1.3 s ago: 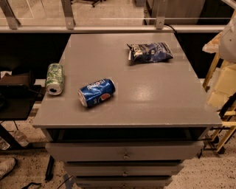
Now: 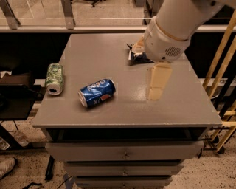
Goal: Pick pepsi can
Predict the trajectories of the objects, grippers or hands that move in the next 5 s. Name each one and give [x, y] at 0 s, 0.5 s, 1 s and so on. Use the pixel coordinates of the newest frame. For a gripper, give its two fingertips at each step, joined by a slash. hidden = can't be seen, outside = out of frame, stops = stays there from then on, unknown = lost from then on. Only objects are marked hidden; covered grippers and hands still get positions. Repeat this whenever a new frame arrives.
blue pepsi can: [97, 93] [97, 93] [97, 93] [97, 93] [97, 93] [97, 93] [97, 93] [97, 94] [98, 89] [104, 76] [110, 63]
robot gripper: [153, 101]/[133, 51] [139, 102]/[116, 51] [121, 101]/[95, 54] [106, 101]/[79, 59] [104, 102]/[76, 66] [109, 107]/[83, 71] [115, 112]/[91, 75] [108, 107]/[95, 82] [107, 99]/[98, 78] [112, 86]/[103, 66] [118, 75]/[110, 54]

